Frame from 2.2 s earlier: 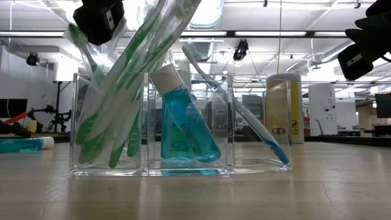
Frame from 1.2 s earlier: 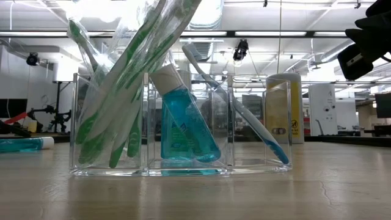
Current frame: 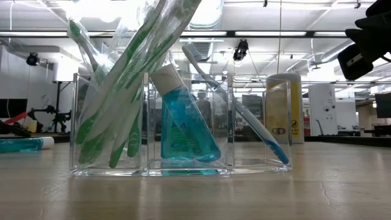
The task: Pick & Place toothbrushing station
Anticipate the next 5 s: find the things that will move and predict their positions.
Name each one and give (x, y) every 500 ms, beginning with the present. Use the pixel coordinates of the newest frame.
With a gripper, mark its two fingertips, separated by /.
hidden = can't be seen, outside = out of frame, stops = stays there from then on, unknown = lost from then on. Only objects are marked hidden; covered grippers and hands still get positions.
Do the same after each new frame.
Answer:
clear acrylic organizer with toiletries: (180, 125) (180, 125) (180, 125) (180, 125) (180, 125) (180, 125) (180, 125) (183, 126) (191, 126) (200, 127) (206, 127)
robot's left gripper: outside outside outside outside (0, 43)/outside (51, 71)/(99, 15) (55, 104)/(98, 55) (66, 112)/(105, 69) (84, 112)/(117, 80) (104, 109)/(132, 89) (108, 107)/(133, 92)

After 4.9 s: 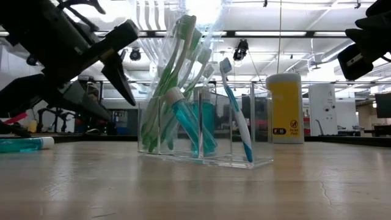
robot's left gripper: (112, 105)/(137, 90) (136, 74)/(158, 50) (155, 66)/(181, 32) (152, 117)/(179, 93) (148, 125)/(173, 109) (142, 117)/(164, 110) (141, 33)/(157, 21) outside stops

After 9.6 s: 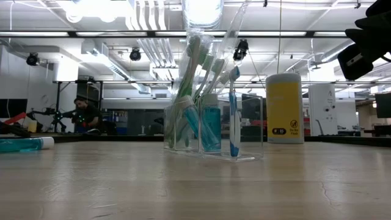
robot's left gripper: outside outside outside outside outside outside (139, 19)/outside (12, 37)/outside outside outside outside

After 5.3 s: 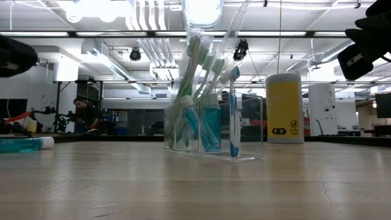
blue and white toothbrush: hidden hidden hidden hidden hidden hidden hidden (200, 2) (237, 13) (240, 51) (239, 75)
robot's left gripper: outside outside outside outside outside outside outside outside outside outside (261, 14)/(264, 12)

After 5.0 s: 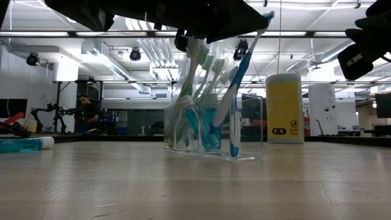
clear acrylic organizer with toiletries: (213, 128) (211, 128) (191, 127) (180, 126) stops
blue and white toothbrush: (239, 75) (233, 87) (205, 87) (198, 88) (202, 89) stops
robot's left gripper: (261, 14)/(264, 12) (255, 19)/(257, 17) (236, 22)/(239, 19) (203, 23)/(207, 17) outside outside outside (71, 26)/(68, 12) (37, 50)/(46, 51) (28, 68)/(35, 67) (46, 77)/(58, 73)

